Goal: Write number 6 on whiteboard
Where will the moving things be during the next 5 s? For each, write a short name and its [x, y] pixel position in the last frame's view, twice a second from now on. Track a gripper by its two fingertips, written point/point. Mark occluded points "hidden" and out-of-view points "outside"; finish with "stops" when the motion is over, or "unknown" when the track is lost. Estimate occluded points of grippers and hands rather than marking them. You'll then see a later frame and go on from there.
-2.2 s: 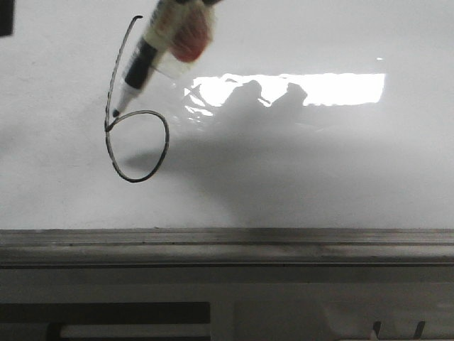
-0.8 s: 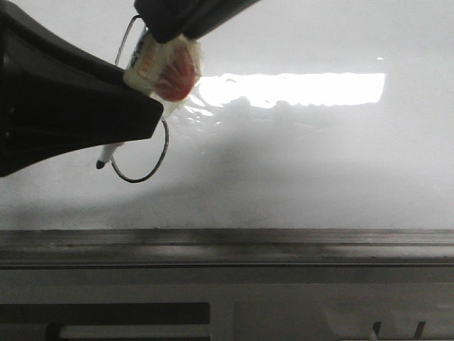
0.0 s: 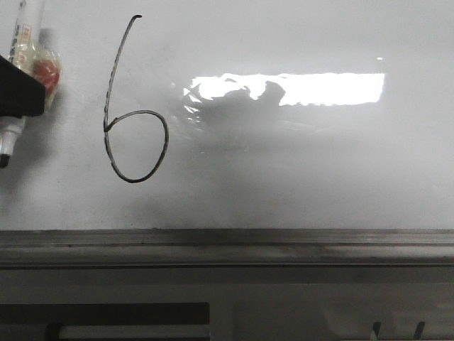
whiteboard marker with taped red magnet: [23, 76] [37, 96] [34, 97] [37, 95] [38, 104] stops
left gripper: [43, 101]/[28, 94] [58, 124]/[43, 114] [61, 129]/[43, 121] [51, 101]/[32, 114] [43, 85]/[21, 106] [26, 51]/[1, 75] outside outside outside outside outside

